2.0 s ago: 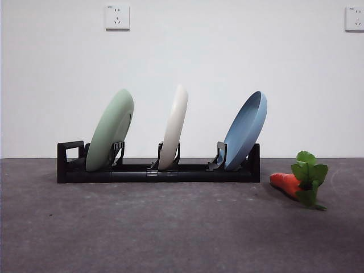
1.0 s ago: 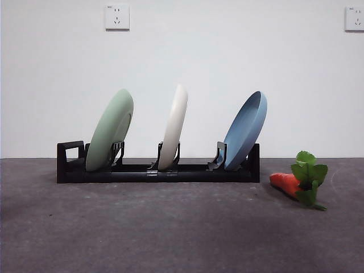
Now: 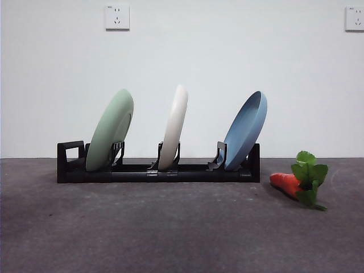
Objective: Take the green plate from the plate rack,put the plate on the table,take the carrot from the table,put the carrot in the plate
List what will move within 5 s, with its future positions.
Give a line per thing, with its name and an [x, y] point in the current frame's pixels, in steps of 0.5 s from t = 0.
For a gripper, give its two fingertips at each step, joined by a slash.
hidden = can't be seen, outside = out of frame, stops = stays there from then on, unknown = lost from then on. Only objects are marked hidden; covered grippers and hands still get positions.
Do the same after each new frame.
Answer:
green plate: [110, 130] [110, 130] [110, 130] [110, 130] [110, 130] [112, 124] [113, 89] [98, 15] [115, 54] [146, 187] [150, 203]
left gripper: outside outside [100, 75]/[129, 56] [110, 97]/[135, 86] [119, 102]/[131, 99] [125, 96]/[129, 99] [127, 76]/[131, 77] outside [127, 32]/[130, 37] [159, 193]/[163, 203] [169, 192]/[180, 204]

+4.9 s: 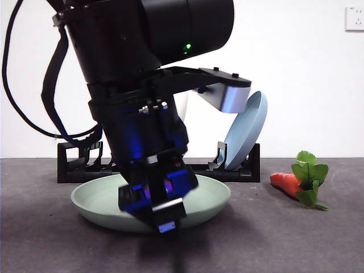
orange carrot with green leaves: [300, 181] [300, 181] [300, 181] [302, 181] [303, 137] [252, 119] [175, 180] [157, 189] [150, 194] stops
left gripper: [162, 219]/[169, 234] [198, 85]/[219, 87] outside outside outside outside outside outside outside outside outside
right gripper: outside [320, 26]/[363, 43] [285, 128]/[334, 140] [284, 185]/[318, 188] [282, 145]/[310, 144] [227, 124]/[254, 124] [149, 183]/[177, 183] [138, 157]/[188, 170] [256, 87]/[307, 106] outside outside

